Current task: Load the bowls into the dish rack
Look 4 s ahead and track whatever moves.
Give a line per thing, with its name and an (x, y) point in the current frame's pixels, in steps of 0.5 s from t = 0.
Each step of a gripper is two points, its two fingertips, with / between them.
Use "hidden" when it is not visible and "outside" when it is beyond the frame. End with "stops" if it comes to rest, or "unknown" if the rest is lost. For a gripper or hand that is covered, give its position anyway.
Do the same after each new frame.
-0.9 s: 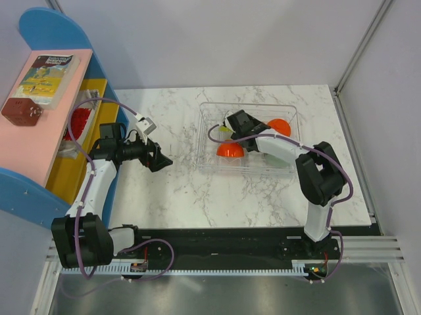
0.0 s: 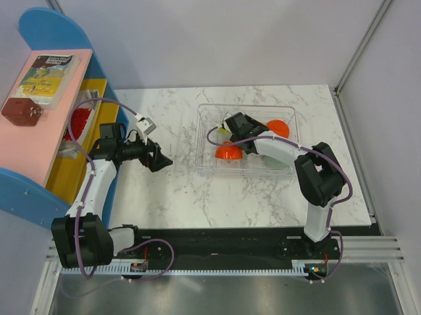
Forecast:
clear wire dish rack: (246, 141) (240, 150) stops
lime green bowl: (229, 129) (220, 138) stops
red-orange bowl: (229, 152) (222, 162) stops
orange bowl: hidden hidden (249, 146) (247, 147) (246, 147) (246, 149) (246, 153) stops
red-orange bowl: (276, 130) (270, 137) hidden (267, 140) stops
pale green ceramic bowl: (276, 157) (272, 163) (270, 164) (270, 164) (270, 164) (270, 166) (270, 172) stops
robot's right gripper: (255, 143)/(264, 129) (254, 154)/(264, 135) (249, 157)/(258, 138) (248, 149)/(260, 132) (259, 145)/(269, 136) (263, 154)/(269, 150) (263, 164)/(268, 160) (262, 141)/(276, 129) (275, 128)/(295, 116)

